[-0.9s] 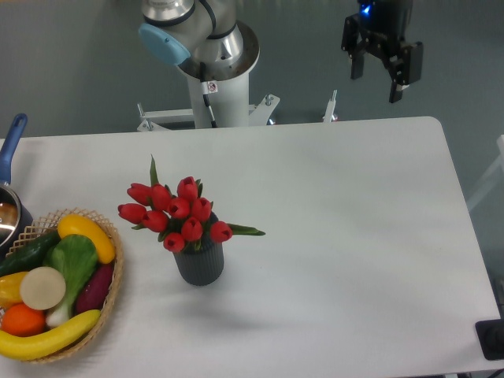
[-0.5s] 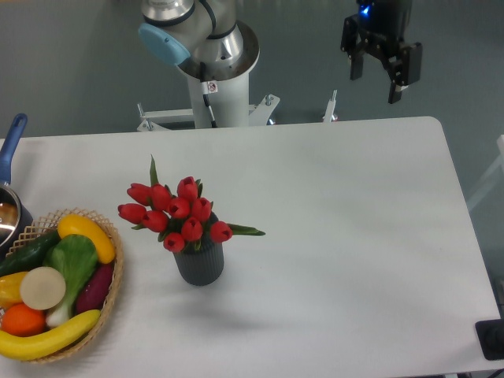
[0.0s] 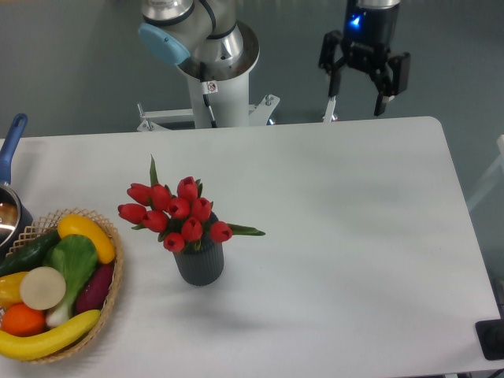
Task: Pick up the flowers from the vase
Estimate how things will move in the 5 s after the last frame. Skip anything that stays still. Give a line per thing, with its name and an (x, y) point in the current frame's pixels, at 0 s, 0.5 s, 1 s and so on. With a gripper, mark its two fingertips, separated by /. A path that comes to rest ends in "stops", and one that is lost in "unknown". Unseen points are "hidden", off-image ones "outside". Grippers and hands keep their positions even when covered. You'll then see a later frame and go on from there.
gripper: (375, 114)/(332, 96) (350, 141)/(303, 128) (291, 164)/(250, 143) (265, 184)/(226, 159) (231, 212)/(197, 181) (230, 226)/(195, 194) (220, 231)/(186, 198) (205, 232)/(175, 198) (199, 235)/(170, 200) (199, 241)/(170, 206) (189, 238)/(170, 215)

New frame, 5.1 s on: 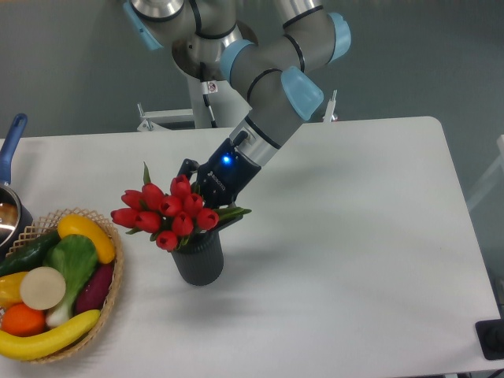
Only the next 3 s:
red tulip bouquet: (169, 212) (169, 209) (178, 195) (180, 183) (184, 170) (199, 158) (221, 147)
gripper: (187, 237)/(170, 217) (185, 234)/(174, 220) (189, 221)/(175, 207) (191, 212)/(175, 197) (186, 200)/(169, 184) (199, 193)/(179, 177) (220, 183)/(198, 167)

